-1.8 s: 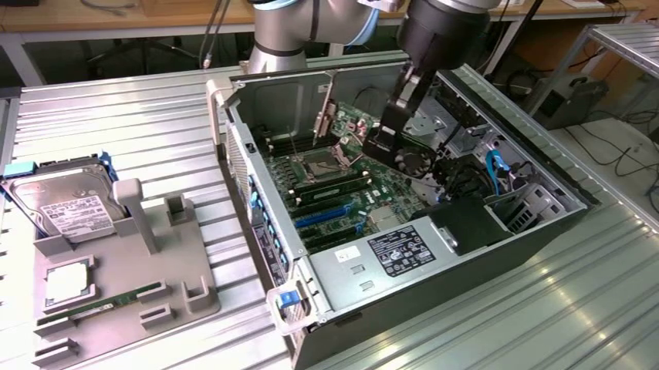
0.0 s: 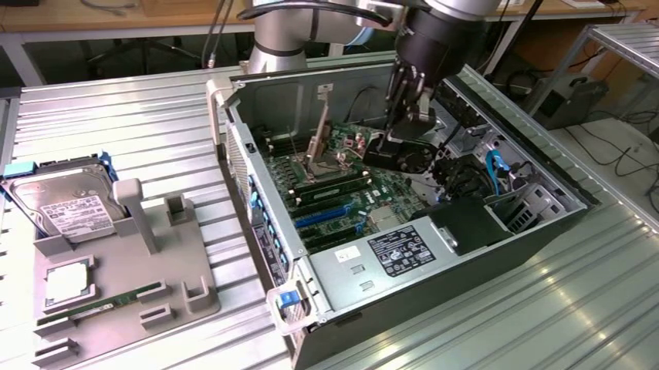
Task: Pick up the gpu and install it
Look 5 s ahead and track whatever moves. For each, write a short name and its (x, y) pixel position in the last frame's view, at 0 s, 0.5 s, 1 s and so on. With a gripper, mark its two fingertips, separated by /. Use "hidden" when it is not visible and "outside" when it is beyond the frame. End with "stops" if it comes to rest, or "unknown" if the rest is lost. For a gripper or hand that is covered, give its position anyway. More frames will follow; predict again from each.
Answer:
graphics card: (375, 150) (374, 152) (373, 154) (373, 156) (373, 158) (370, 161) (366, 167) (362, 170) (358, 173) (355, 176) (351, 179)
gripper: (385, 141)/(386, 150) (384, 144)/(387, 152) (384, 146)/(387, 154) (383, 148)/(388, 157) (383, 150)/(388, 159) (382, 153)/(389, 161) (377, 156)/(385, 164) (371, 160)/(378, 168) (367, 163)/(374, 171) (364, 167)/(370, 175) (358, 171)/(364, 179)

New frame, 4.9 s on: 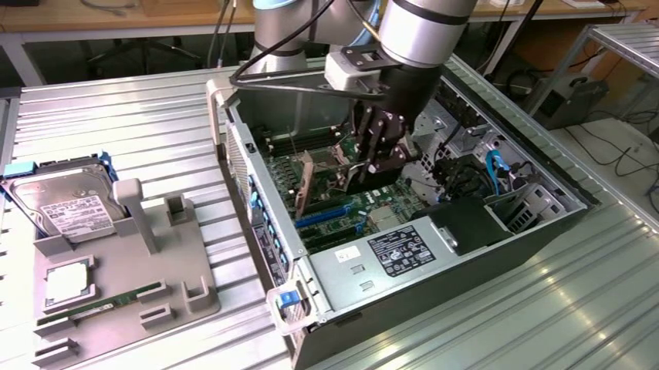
graphics card: (352, 178) (345, 181) (339, 184) (334, 187) (331, 189) (328, 192) (325, 194) (323, 196) (322, 197) (322, 201) (322, 206)
gripper: (359, 170)/(365, 179) (352, 175)/(358, 183) (347, 176)/(352, 185) (343, 179)/(348, 187) (339, 184)/(343, 192) (334, 185)/(339, 194) (332, 188)/(337, 197) (329, 191)/(334, 199) (329, 192)/(334, 201) (327, 195)/(332, 203) (326, 197)/(330, 205)

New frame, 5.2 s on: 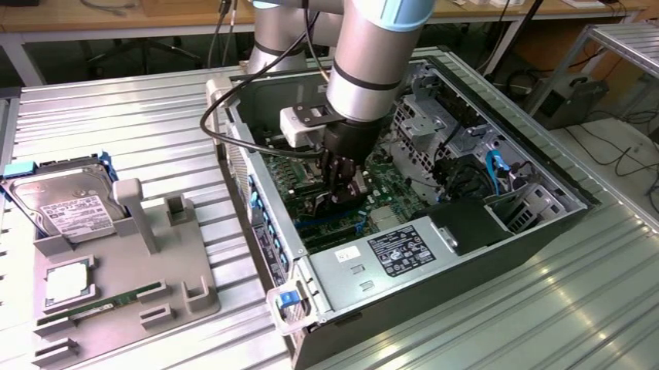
gripper: (325, 198)/(330, 206) (325, 198)/(329, 206) (324, 198)/(329, 206) (323, 196)/(330, 208) (325, 186)/(332, 198) (327, 185)/(332, 193) (328, 189)/(328, 189) (326, 188)/(326, 189) stops

